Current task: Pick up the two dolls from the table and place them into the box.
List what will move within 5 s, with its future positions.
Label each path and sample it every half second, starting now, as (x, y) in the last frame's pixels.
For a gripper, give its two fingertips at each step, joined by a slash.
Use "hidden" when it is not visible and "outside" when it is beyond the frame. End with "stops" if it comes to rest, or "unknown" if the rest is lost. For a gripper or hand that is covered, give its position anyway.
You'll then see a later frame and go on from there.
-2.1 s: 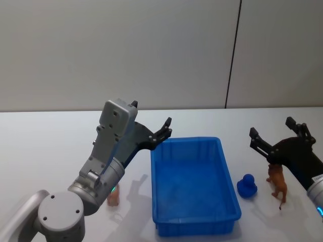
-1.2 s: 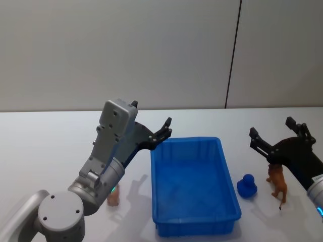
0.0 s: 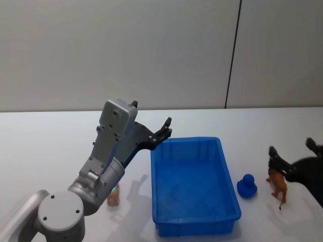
brown toy lion: (277, 180) (277, 180) (277, 180) (277, 180) (276, 179) (274, 173) (274, 155) (267, 136) (242, 130) (211, 152) (180, 174)
robot's right gripper: (270, 151)/(305, 142) (282, 169)/(317, 163) (265, 178)/(296, 172) (260, 182)/(290, 177) (261, 183)/(285, 179) (267, 182)/(278, 180) (269, 170)/(278, 169) (261, 140)/(270, 138) (234, 124)/(243, 122) (202, 133)/(210, 131) (176, 147)/(190, 145)

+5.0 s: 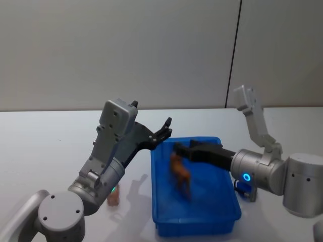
brown toy lion: (180, 174) (175, 173) (171, 173) stops
blue rubber duck: (247, 187) (247, 187) (247, 187) (247, 187) (247, 187) (247, 187) (247, 187) (247, 187) (247, 187) (247, 187) (250, 177)
robot's right gripper: (176, 147)/(190, 145) (166, 151)/(190, 147) (191, 141)/(215, 135) (232, 145)/(260, 135) (259, 171)/(289, 161) (271, 184)/(302, 176) (258, 183)/(287, 175) (244, 189)/(270, 181) (236, 186)/(262, 177) (230, 188)/(255, 179) (233, 187)/(248, 182)

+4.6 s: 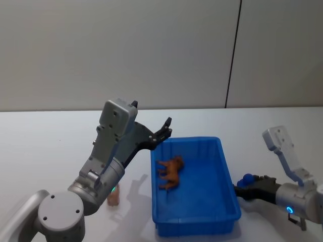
blue rubber duck: (247, 187) (251, 175) (256, 163) (260, 151) (244, 139) (227, 127) (214, 147) (203, 167) stops
robot's right gripper: (230, 188)/(253, 180) (233, 187)/(247, 182) (239, 179)/(250, 175) (249, 151)/(259, 147) (240, 123)/(248, 120) (218, 127)/(223, 125) (196, 152)/(202, 148) (179, 174)/(193, 163) (186, 164)/(206, 150) (211, 138)/(234, 124) (245, 115)/(272, 105)

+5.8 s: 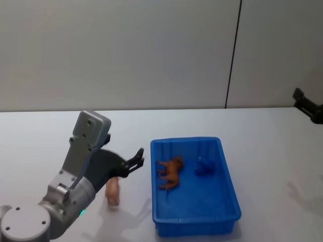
pink toy pig: (113, 186) (113, 186) (113, 186) (113, 186) (113, 185) (113, 183) (113, 171) (124, 142) (146, 130) (166, 147) (176, 171)
robot's left gripper: (108, 135)/(140, 149) (103, 162)/(133, 175) (103, 170)/(131, 182) (97, 174)/(125, 184) (100, 178)/(124, 186) (105, 181)/(120, 186) (107, 170)/(121, 174) (119, 141)/(134, 146) (142, 129)/(156, 135) (169, 148)/(181, 156) (174, 156)/(192, 167)
robot's right gripper: (296, 94)/outside (305, 91)/outside (308, 91)/outside stops

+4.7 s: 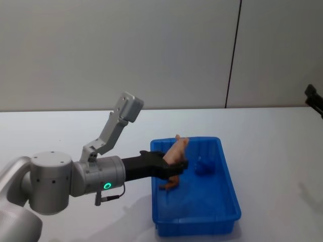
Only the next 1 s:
pink toy pig: (175, 153) (177, 182) (179, 200)
robot's left gripper: (173, 154)/(185, 161) (174, 156)/(194, 170) (166, 146)/(190, 160)

